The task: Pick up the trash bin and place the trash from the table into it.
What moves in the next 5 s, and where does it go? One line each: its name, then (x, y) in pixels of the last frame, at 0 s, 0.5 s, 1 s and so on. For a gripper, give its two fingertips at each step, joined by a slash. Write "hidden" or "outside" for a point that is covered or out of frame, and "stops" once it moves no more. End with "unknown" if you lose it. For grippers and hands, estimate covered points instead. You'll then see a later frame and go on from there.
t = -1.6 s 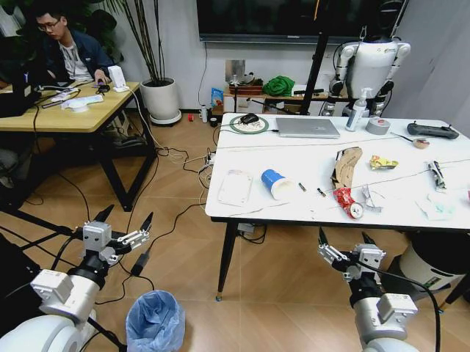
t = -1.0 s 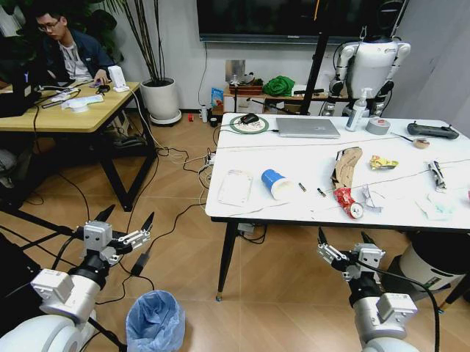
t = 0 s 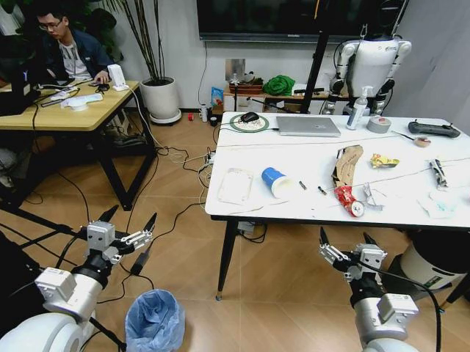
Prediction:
trash bin with blue liner: (155, 323) (153, 321) (152, 320) (151, 318) (149, 317) (148, 315) (146, 314) (145, 312) (143, 310) (142, 308) (140, 306)
blue paper cup: (277, 183) (278, 177) (279, 172) (280, 166) (281, 161) (282, 156) (283, 150) (285, 144) (286, 137) (288, 131) (290, 123)
white plastic tray: (236, 186) (236, 181) (236, 176) (236, 171) (236, 166) (236, 161) (236, 155) (236, 149) (236, 144) (237, 137) (237, 130)
robot's left gripper: (120, 209)/(154, 215) (121, 210)/(155, 217) (122, 210)/(156, 217) (123, 210)/(157, 217) (123, 209)/(156, 216) (123, 210)/(156, 217) (120, 209)/(153, 216) (120, 212)/(153, 218) (118, 216)/(151, 222) (118, 216)/(151, 222) (116, 224)/(149, 229)
robot's right gripper: (360, 233)/(324, 230) (360, 235)/(324, 232) (361, 236)/(325, 232) (363, 235)/(327, 231) (366, 234)/(328, 231) (368, 234)/(331, 231) (366, 235)/(329, 232) (373, 235)/(336, 232) (360, 235)/(325, 231) (355, 237)/(321, 233) (349, 238)/(316, 234)

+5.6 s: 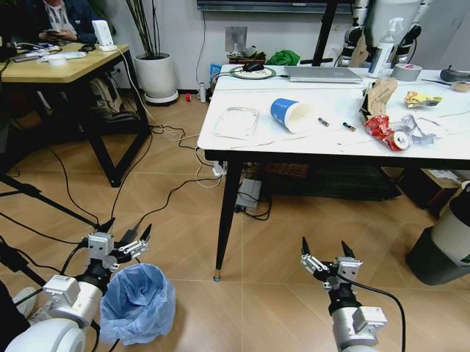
trash bin with blue liner: (138, 304) (136, 302) (133, 300) (132, 297) (131, 297) (131, 297) (131, 297) (131, 297) (131, 297) (129, 298) (126, 296)
blue paper cup: (292, 115) (293, 107) (295, 99) (296, 90) stops
white plastic tray: (237, 122) (237, 115) (237, 107) (238, 100) stops
robot's left gripper: (116, 221)/(149, 226) (117, 221)/(150, 227) (115, 220)/(148, 225) (110, 217)/(144, 223) (91, 251)/(123, 251) (71, 283)/(103, 282) (77, 291)/(107, 289) (78, 293)/(109, 290) (81, 286)/(111, 283) (80, 291)/(108, 287) (90, 289)/(103, 287)
robot's right gripper: (340, 242)/(307, 240) (333, 244)/(300, 242) (339, 243)/(306, 240) (347, 241)/(314, 238) (356, 238)/(323, 234) (356, 246)/(324, 240) (351, 250)/(319, 245) (347, 251)/(316, 246) (344, 253)/(313, 250) (339, 255)/(308, 252) (335, 255)/(305, 252)

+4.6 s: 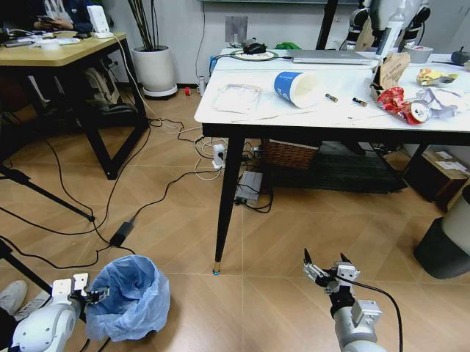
trash bin with blue liner: (128, 298) (125, 296) (129, 291) (146, 278) (192, 269) (224, 282) (219, 292) (211, 289) (209, 285) stops
blue paper cup: (297, 89) (297, 89) (297, 89) (297, 89) (297, 89) (297, 89) (297, 89) (295, 93) (292, 100) (290, 107) (288, 115)
white plastic tray: (238, 98) (238, 98) (238, 98) (238, 98) (238, 98) (238, 98) (238, 98) (237, 102) (236, 109) (235, 116) (235, 123)
robot's left gripper: (82, 291)/(107, 287) (91, 289)/(100, 288) (96, 289)/(96, 289) (112, 276)/(112, 276) (163, 251)/(164, 251) (197, 265)/(197, 265) (183, 275)/(183, 275) (172, 272)/(173, 272) (170, 266)/(170, 266) (171, 264)/(171, 264) (173, 266)/(174, 266)
robot's right gripper: (338, 255)/(308, 252) (335, 254)/(305, 252) (335, 253)/(305, 251) (336, 250)/(305, 248) (343, 246)/(311, 243) (356, 243)/(322, 240) (357, 244)/(324, 240) (368, 242)/(333, 238) (375, 234)/(337, 229) (387, 229)/(349, 221) (383, 232)/(345, 224)

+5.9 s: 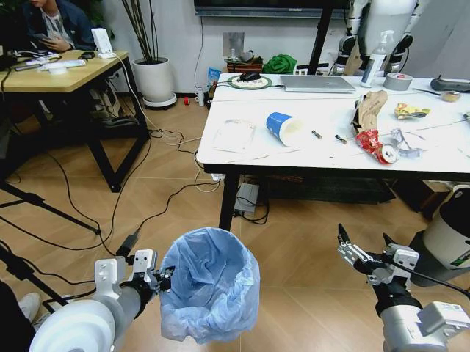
trash bin with blue liner: (210, 285) (210, 285) (209, 285) (209, 285) (210, 286) (211, 287) (211, 286) (212, 286) (215, 291) (220, 299) (218, 302)
blue paper cup: (284, 129) (283, 135) (282, 141) (282, 147) (281, 153) (280, 159) (279, 165) (278, 170) stops
white plastic tray: (235, 136) (235, 141) (235, 147) (234, 153) (234, 159) (234, 164) (234, 169) (234, 175) stops
robot's left gripper: (173, 268)/(173, 268) (172, 268)/(172, 268) (172, 269)/(172, 269) (173, 268)/(173, 268) (173, 268)/(173, 268) (174, 270)/(174, 270) (174, 270)/(174, 270) (175, 269)/(175, 269) (175, 273)/(175, 273) (189, 281)/(189, 282) (184, 277)/(184, 277)
robot's right gripper: (380, 235)/(343, 228) (380, 235)/(343, 228) (380, 235)/(342, 228) (380, 236)/(342, 228) (380, 236)/(342, 229) (379, 236)/(341, 229) (378, 236)/(341, 229) (377, 236)/(340, 229) (376, 232)/(339, 226) (381, 208)/(346, 203) (368, 172)/(337, 170)

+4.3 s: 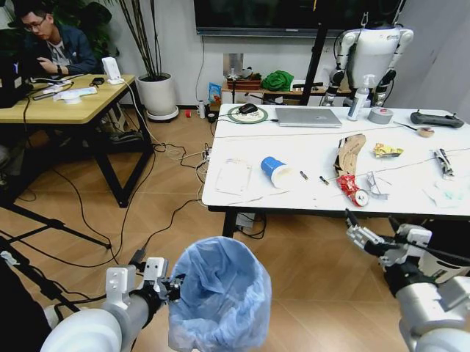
trash bin with blue liner: (220, 296) (220, 304) (216, 299) (212, 295) (209, 291) (207, 291) stops
blue paper cup: (277, 172) (277, 172) (277, 171) (277, 171) (276, 171) (271, 169) (266, 164) (261, 159) (240, 196) (219, 248) (207, 286)
robot's left gripper: (183, 276)/(183, 276) (185, 280)/(185, 280) (180, 274)/(180, 274) (178, 271)/(178, 271) (173, 269)/(173, 269) (171, 270)/(171, 270) (171, 268)/(171, 268) (170, 265)/(170, 265) (171, 265)/(171, 265) (171, 268)/(171, 268) (171, 270)/(171, 270)
robot's right gripper: (386, 219)/(350, 212) (370, 182)/(337, 180) (329, 176)/(303, 170) (292, 179)/(269, 170) (277, 169)/(255, 160) (270, 164)/(260, 160) (264, 163)/(264, 163) (262, 162)/(262, 162) (255, 209)/(255, 209) (229, 248)/(229, 248) (232, 252)/(219, 264)

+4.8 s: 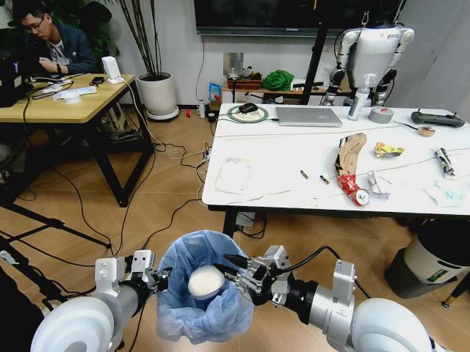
blue paper cup: (206, 284) (207, 290) (207, 296) (207, 297) (206, 294) (205, 292) stops
white plastic tray: (234, 176) (234, 176) (234, 176) (234, 176) (233, 175) (231, 174) (235, 172) (238, 171) (226, 185) (215, 205) (207, 233)
robot's right gripper: (226, 259)/(219, 266) (263, 204)/(242, 212) (267, 200)/(244, 194) (250, 192)/(229, 181) (239, 187)/(218, 176) (236, 184)/(218, 174) (237, 180)/(230, 176) (236, 176)/(236, 176) (239, 183)/(239, 183) (210, 228)/(210, 228) (220, 269)/(219, 269)

